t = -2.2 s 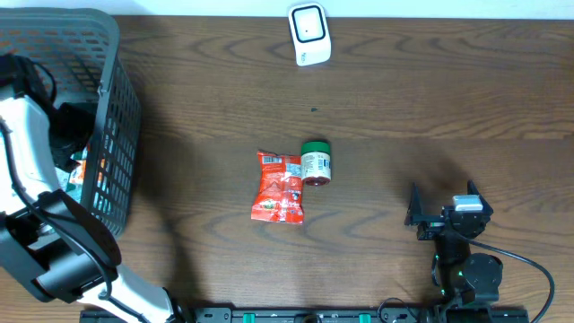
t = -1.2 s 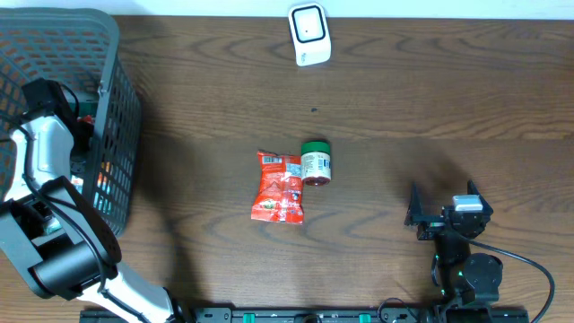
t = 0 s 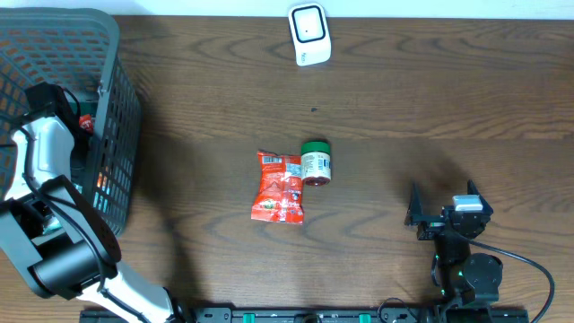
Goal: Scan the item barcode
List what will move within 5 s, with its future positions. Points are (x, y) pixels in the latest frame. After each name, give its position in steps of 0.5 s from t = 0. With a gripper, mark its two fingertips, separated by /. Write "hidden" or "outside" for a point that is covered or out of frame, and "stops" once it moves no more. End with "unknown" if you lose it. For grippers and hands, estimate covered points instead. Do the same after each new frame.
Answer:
small orange and white box: (88, 180) (69, 164) (115, 106) (257, 108) (327, 131) (361, 156) (373, 158) (385, 157) (386, 160) (385, 164) (384, 167)
robot's left gripper: (93, 172)/(95, 169) (53, 158)/(54, 156) (104, 101)/(105, 99) (253, 108)/(255, 107) (361, 132)/(363, 133) (367, 155)/(369, 155) (369, 156)/(371, 156) (386, 155)/(388, 155) (391, 165)/(392, 165) (386, 164)/(391, 164) (381, 163)/(393, 164)

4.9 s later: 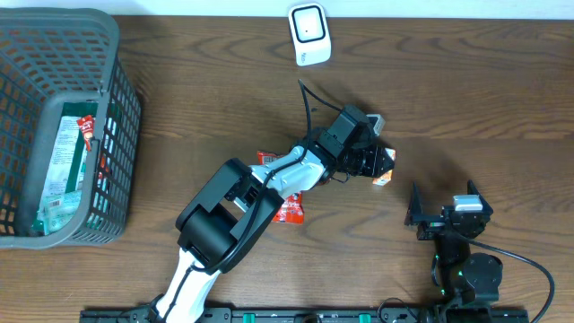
red coffee stick sachet: (94, 146) (94, 146) (94, 146) (94, 146) (94, 146) (97, 144) (68, 108) (244, 131) (331, 153) (364, 159) (365, 159)
robot's left gripper: (381, 163)/(393, 164) (379, 151)/(396, 153) (254, 82)/(284, 76) (15, 127)/(40, 95) (66, 157)/(90, 133) (93, 146)/(94, 145) (69, 111)/(71, 109) (259, 134)/(260, 134) (321, 150)/(328, 150) (305, 149)/(332, 151) (148, 94)/(186, 81)

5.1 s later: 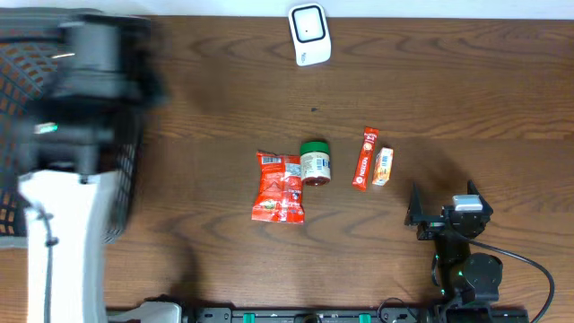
light teal wipes packet: hidden (75, 206) (75, 206) (75, 198) (75, 192) (74, 189) (75, 189) stops
robot's left gripper: (85, 97)/(122, 76) outside/(26, 134) (44, 209)/(61, 178) (67, 225)/(81, 192) (60, 195)/(73, 165) (46, 177)/(66, 149) (66, 205)/(95, 175) (78, 194)/(111, 168) (73, 184)/(106, 161) (73, 183)/(99, 166) (70, 181)/(88, 170)

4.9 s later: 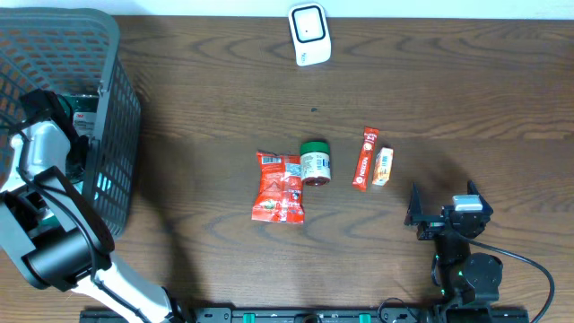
light teal wipes packet: (76, 185) (74, 182) (47, 144) (68, 170) (72, 169) (73, 167) (71, 165) (70, 164) (68, 159) stops
robot's left gripper: (67, 184)/(93, 168) (73, 178)/(81, 174) (15, 138)/(24, 130) (64, 156)/(86, 145) (67, 155)/(103, 141) (61, 161)/(97, 148) (76, 151)/(79, 150) (55, 146)/(72, 138) (54, 155)/(91, 142) (52, 148)/(95, 137) (60, 149)/(102, 138)

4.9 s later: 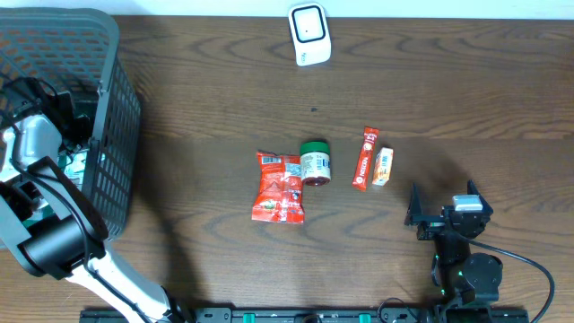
light teal wipes packet: (68, 159) (68, 159) (68, 159) (68, 159) (68, 159) (68, 159) (68, 158) (68, 155) (43, 129) (20, 102) (7, 85)
green 3M glove package: (70, 164) (70, 164) (70, 164) (70, 164) (70, 164) (70, 164) (70, 163) (69, 162) (51, 156) (52, 157) (71, 165)
robot's left gripper: (60, 149)/(101, 138) (58, 154)/(98, 141) (54, 151)/(93, 139) (58, 150)/(96, 137) (61, 153)/(100, 140) (66, 150)/(107, 140) (61, 149)/(100, 140) (69, 146)/(80, 144) (40, 143)/(51, 138) outside (27, 98)/(44, 90)

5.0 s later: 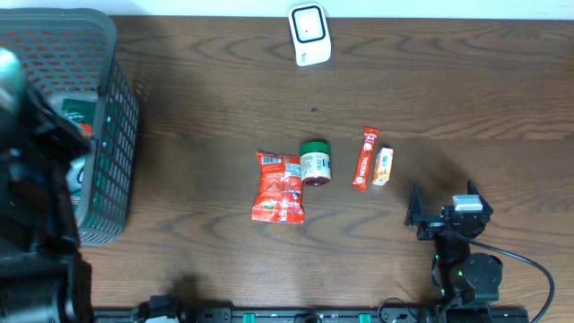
light teal wipes packet: (7, 85) (195, 123) (246, 146) (244, 156) (244, 162) (243, 168) stops
robot's left gripper: (27, 98)/(44, 90) (202, 123)/(214, 121) (235, 154)/(245, 153) (234, 150)/(250, 148) (244, 159)/(246, 159) (244, 171)/(248, 170) (244, 152)/(249, 151) (249, 161)/(251, 161) (241, 148)/(244, 148) (237, 179)/(240, 179) (237, 190)/(239, 190)

